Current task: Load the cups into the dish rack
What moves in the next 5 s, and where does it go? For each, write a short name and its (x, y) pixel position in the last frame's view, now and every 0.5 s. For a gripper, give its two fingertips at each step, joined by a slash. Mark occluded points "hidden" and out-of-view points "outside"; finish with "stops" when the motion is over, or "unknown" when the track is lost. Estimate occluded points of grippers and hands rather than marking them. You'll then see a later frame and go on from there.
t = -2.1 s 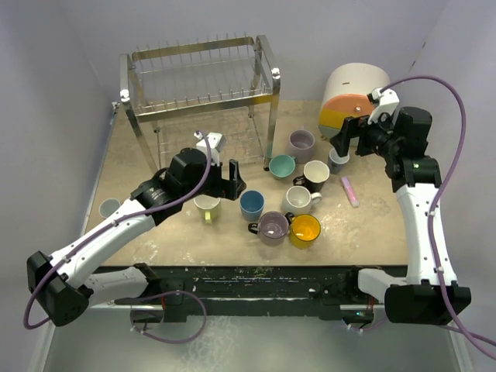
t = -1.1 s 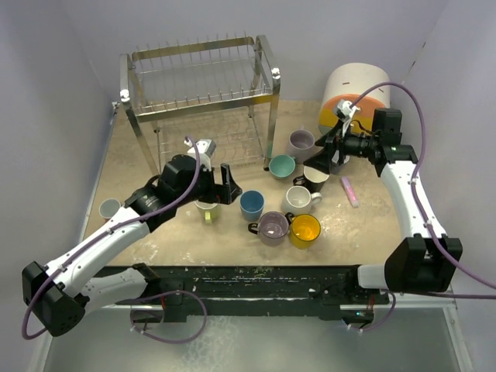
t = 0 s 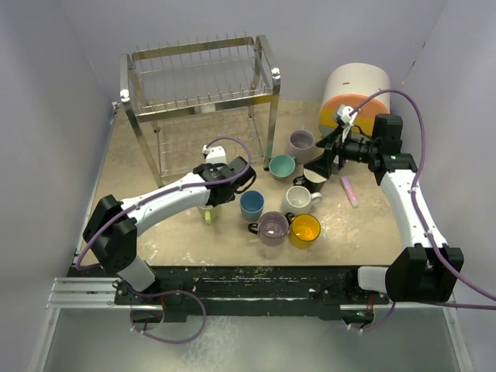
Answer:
light yellow-green mug: (208, 206) (208, 206) (206, 206) (211, 199) (235, 182) (252, 166) (265, 155) (276, 146) (283, 144) (286, 145) (278, 151)
robot's left gripper: (211, 197)/(222, 195) (218, 198)/(221, 197) (216, 198)/(216, 198) (217, 191)/(218, 190) (244, 175)/(244, 175) (252, 162)/(252, 162) (259, 147)/(259, 147) (270, 143)/(270, 143) (280, 144)/(280, 144) (278, 144)/(282, 144) (259, 162)/(273, 161)
robot's right gripper: (304, 164)/(316, 144) (304, 164)/(315, 144) (301, 167)/(311, 147) (297, 169)/(305, 149) (294, 173)/(299, 154) (293, 175)/(296, 158) (285, 174)/(288, 163) (282, 169)/(285, 160) (279, 168)/(280, 163) (278, 168)/(278, 168) (276, 173)/(276, 171)

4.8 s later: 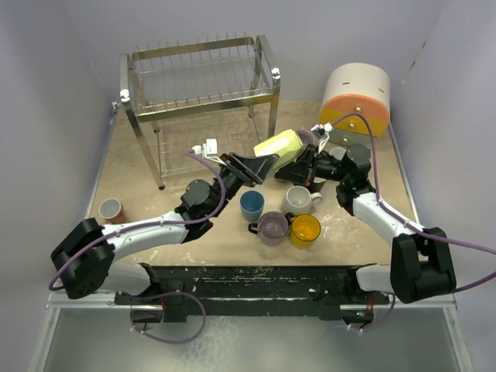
light yellow-green mug: (279, 150) (276, 153) (275, 146) (247, 153) (237, 143) (231, 137) (230, 138) stops
robot's left gripper: (267, 155)/(277, 154) (243, 177)/(262, 179) (212, 187)/(238, 191) (198, 204)/(221, 203) (196, 205)/(218, 202) (196, 206)/(218, 201) (197, 206)/(218, 202) (197, 206)/(218, 201) (197, 205)/(218, 201) (199, 204)/(220, 200) (204, 200)/(224, 197)
robot's right gripper: (275, 173)/(276, 171) (277, 173)/(278, 172) (280, 163)/(282, 161) (262, 163)/(263, 160) (253, 151)/(255, 148) (244, 145)/(246, 142) (241, 149)/(244, 147) (238, 155)/(241, 152) (233, 153)/(241, 146) (227, 148)/(238, 133) (233, 176)/(238, 159)

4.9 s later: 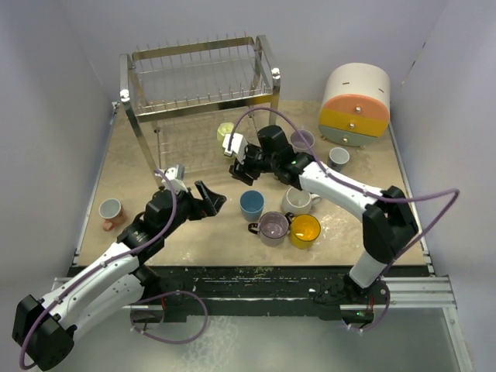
light yellow-green mug: (229, 140) (229, 140) (229, 140) (229, 140) hidden hidden hidden hidden (232, 129) (234, 120) (237, 111)
robot's left gripper: (204, 200)/(224, 197) (212, 192)/(232, 187) (220, 170)/(242, 164) (225, 161)/(241, 156) (226, 154)/(241, 149) (227, 152)/(237, 149) (224, 149)/(228, 149) (222, 145)/(225, 145) (225, 139)/(229, 140) (230, 128)/(233, 129) (232, 120)/(235, 121)
robot's right gripper: (232, 176)/(237, 159) (267, 177)/(271, 152) (281, 178)/(287, 156) (281, 179)/(287, 158) (281, 180)/(287, 158) (281, 180)/(287, 158) (282, 181)/(287, 159) (282, 181)/(287, 159) (282, 181)/(288, 160) (282, 186)/(286, 164) (282, 186)/(286, 165)

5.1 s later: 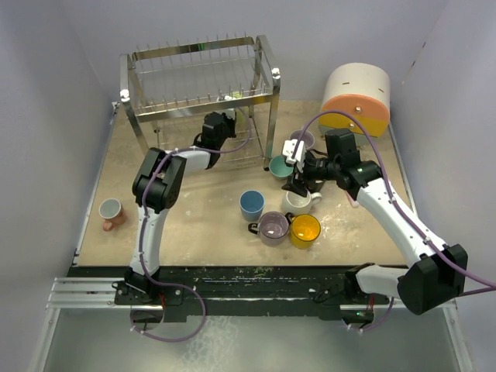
robot's left gripper: (232, 119)/(235, 119) (231, 115)/(235, 116) (230, 115)/(233, 116) (228, 115)/(232, 116) (224, 113)/(230, 115) (221, 111)/(227, 113) (217, 107)/(231, 110) (216, 117)/(234, 123) (215, 131)/(229, 138) (209, 150)/(220, 153) (213, 172)/(223, 175)

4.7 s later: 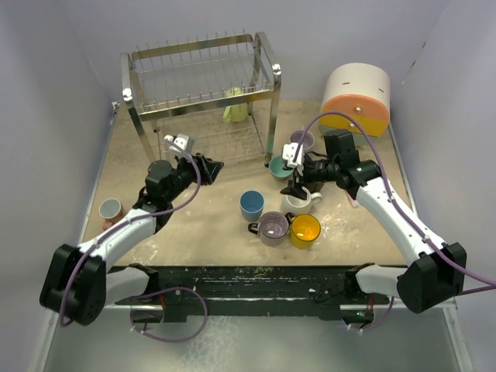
blue cup: (252, 205) (252, 205) (252, 205) (252, 205) (252, 205) (252, 205) (253, 205) (254, 201) (255, 192) (265, 181) (264, 164)
robot's left gripper: (212, 159)/(222, 163) (217, 184)/(225, 185) (217, 190)/(223, 190) (207, 203)/(216, 201) (204, 207)/(213, 205) (203, 207)/(213, 205) (204, 207)/(213, 205) (205, 206)/(214, 204) (211, 197)/(219, 197) (219, 178)/(225, 183) (225, 167)/(225, 177)
robot's right gripper: (280, 191)/(283, 169) (277, 196)/(277, 173) (278, 192)/(277, 170) (266, 191)/(265, 170) (261, 192)/(261, 173) (255, 194)/(257, 180) (255, 194)/(255, 192) (254, 192)/(254, 192) (256, 179)/(256, 178) (268, 167)/(268, 167) (275, 149)/(275, 149)

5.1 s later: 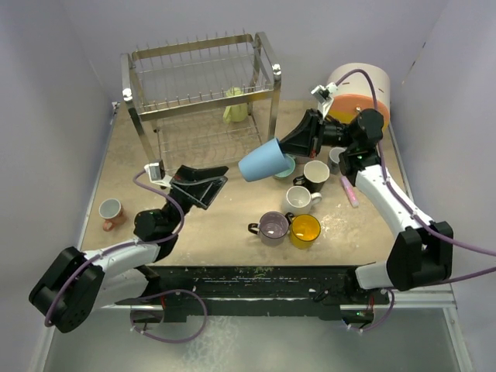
blue cup: (263, 161) (262, 151) (261, 150) (259, 154) (246, 159) (233, 163) (231, 168) (232, 154) (232, 140) (234, 133) (237, 129)
robot's left gripper: (226, 166)/(225, 176) (237, 156)/(239, 168) (243, 155)/(249, 163) (251, 147)/(256, 153) (250, 150)/(254, 154) (223, 156)/(227, 157) (217, 162)/(232, 162) (219, 145)/(238, 151) (220, 130)/(238, 136) (222, 122)/(239, 128) (227, 117)/(243, 124)
robot's right gripper: (274, 147)/(274, 146) (272, 146)/(272, 145) (273, 143)/(273, 143) (271, 148)/(271, 148) (270, 154)/(269, 153) (276, 165)/(279, 153) (283, 168)/(288, 152) (286, 169)/(292, 151) stops

